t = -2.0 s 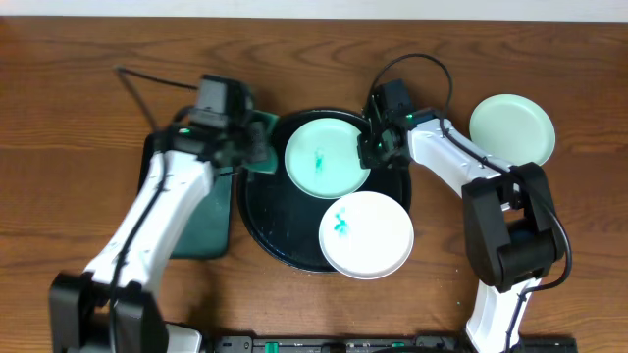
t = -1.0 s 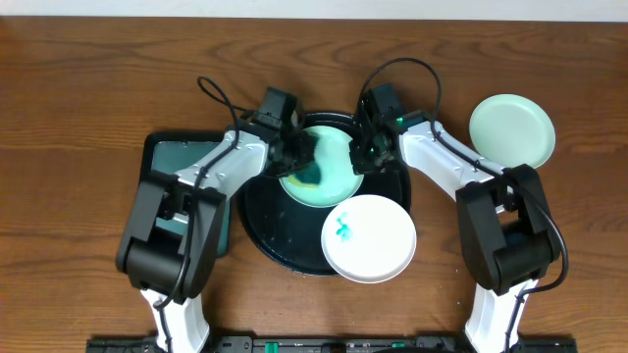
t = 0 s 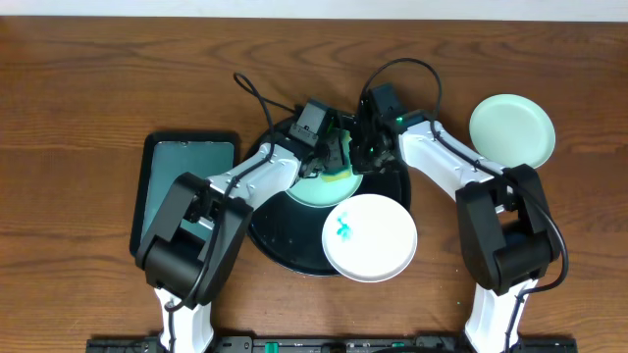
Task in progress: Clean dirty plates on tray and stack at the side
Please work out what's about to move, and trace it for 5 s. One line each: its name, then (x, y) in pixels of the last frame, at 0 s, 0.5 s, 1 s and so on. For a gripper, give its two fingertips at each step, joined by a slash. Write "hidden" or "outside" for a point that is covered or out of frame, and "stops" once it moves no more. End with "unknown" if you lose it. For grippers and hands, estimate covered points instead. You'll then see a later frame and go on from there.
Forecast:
mint green plate: (321, 167) (311, 173) (314, 182) (320, 190) (319, 189) (318, 185) (316, 182) (315, 181) (315, 181) (315, 181) (316, 174)
white plate: (370, 238) (372, 235) (387, 232) (404, 226) (404, 226) stops
green and yellow sponge: (337, 157) (298, 163) (300, 183) (327, 201) (326, 192) (300, 181) (274, 171) (231, 175) (201, 189) (200, 201) (199, 200)
round black tray: (326, 193) (323, 197) (326, 205) (333, 210) stops
robot's left gripper: (325, 151)/(327, 151) (274, 155)/(276, 155) (300, 187)/(302, 187) (328, 207)/(329, 207) (342, 190)/(344, 190) (307, 173)/(309, 172) (267, 165)/(269, 164) (229, 166)/(231, 165) (188, 185)/(190, 184) (181, 192)/(203, 178) (173, 193)/(207, 170)

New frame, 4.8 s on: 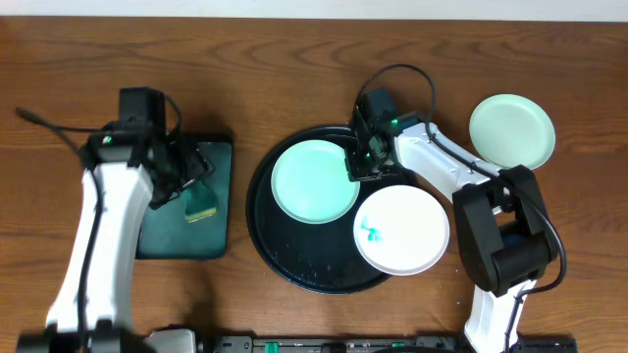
mint green plate: (315, 181) (317, 162) (319, 142) (321, 128) (351, 153) (369, 127) (368, 129) (368, 131) (367, 132) (361, 134) (344, 140)
robot's left gripper: (170, 190)/(203, 167) (180, 200)/(215, 179) (178, 218)/(215, 197) stops
robot's right gripper: (355, 173)/(355, 173) (384, 158)/(384, 158) (374, 171)/(374, 171) (365, 122)/(365, 122) (391, 137)/(391, 137) (393, 120)/(393, 120) (379, 113)/(379, 113) (375, 118)/(375, 118) (373, 119)/(373, 119) (370, 119)/(370, 119) (360, 124)/(360, 124)

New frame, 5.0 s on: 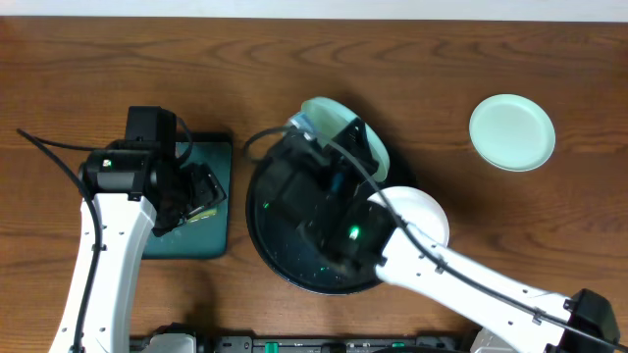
mint green plate: (344, 140) (363, 121) (431, 112) (498, 122) (514, 130) stops
white plate: (401, 230) (401, 230) (401, 230) (401, 230) (401, 230) (401, 230) (401, 230) (401, 230) (401, 230) (401, 230) (424, 204)
robot's right gripper: (360, 124)/(360, 124) (394, 122)/(394, 122) (483, 126)/(483, 126) (539, 153)/(539, 153) (556, 155)/(558, 159) (535, 144)/(542, 154) (452, 157)/(461, 162) (446, 166)/(462, 172) (418, 212)/(464, 232) (430, 229)/(459, 246) (437, 224)/(441, 226)

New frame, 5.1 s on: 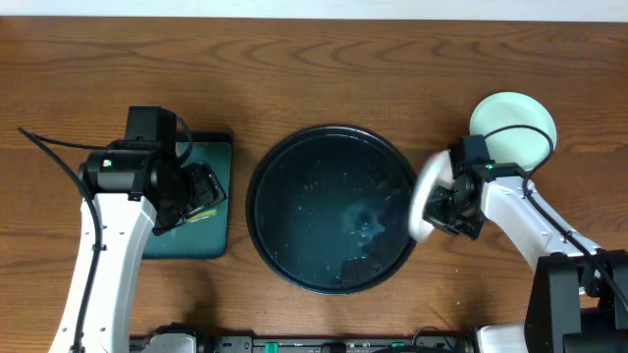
white plate: (432, 195) (446, 189) (447, 191) (447, 192) (447, 192) (447, 192) (447, 192) (447, 190) (406, 198) (364, 205) (333, 216)
robot's left gripper: (178, 215)/(216, 195) (178, 215)/(216, 195) (178, 215)/(216, 195) (178, 214)/(216, 193) (178, 213)/(216, 192) (178, 213)/(216, 192) (178, 213)/(216, 193) (178, 213)/(216, 193) (178, 213)/(216, 193) (176, 214)/(214, 194) (176, 195)/(202, 183)
robot's right gripper: (438, 225)/(438, 225) (435, 222)/(438, 223) (434, 202)/(457, 212) (421, 230)/(444, 234) (426, 237)/(447, 246) (433, 223)/(445, 248) (438, 213)/(440, 238) (438, 226)/(438, 231) (433, 204)/(433, 204) (395, 208)/(395, 208) (374, 216)/(374, 216)

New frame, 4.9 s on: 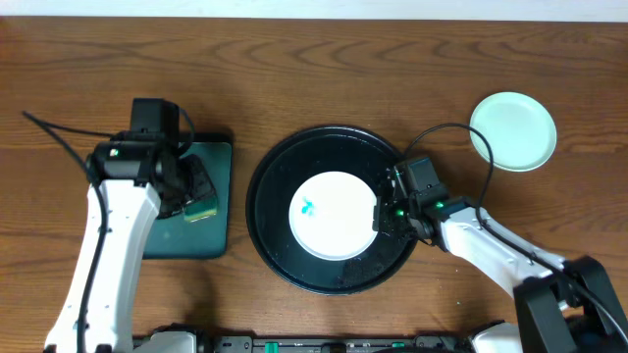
green and yellow sponge: (199, 200) (199, 200) (199, 200) (200, 199) (200, 198) (194, 176) (189, 158) (213, 169) (253, 191) (289, 207) (320, 211)
robot's left gripper: (175, 200)/(202, 187) (191, 194)/(204, 188) (184, 182)/(199, 175) (188, 193)/(202, 186) (195, 190)/(197, 189) (191, 171)/(193, 170) (184, 156)/(186, 155) (179, 179)/(182, 178) (233, 191)/(235, 190) (295, 199)/(297, 199) (316, 208)/(319, 208)

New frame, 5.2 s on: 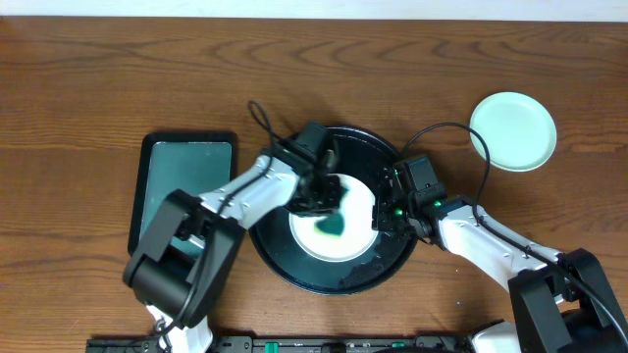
white plate: (334, 218) (335, 218) (325, 208) (321, 209) (324, 216) (330, 221) (332, 222) (329, 218) stops
green and yellow sponge: (332, 212) (358, 216) (320, 192) (294, 205) (311, 225) (344, 227) (356, 217) (323, 197) (285, 208) (220, 192) (206, 197)
round black tray: (333, 209) (335, 210) (324, 202) (316, 205) (319, 211) (323, 215) (324, 216) (320, 214) stops
robot's left gripper: (338, 211)/(340, 211) (357, 209)/(359, 208) (297, 183)/(299, 182) (277, 210)/(280, 209) (312, 236)/(314, 237) (344, 230)/(346, 230) (355, 213)/(357, 213) (311, 191)/(313, 190) (280, 198)/(282, 198) (208, 182)/(210, 181) (195, 190)/(197, 189)

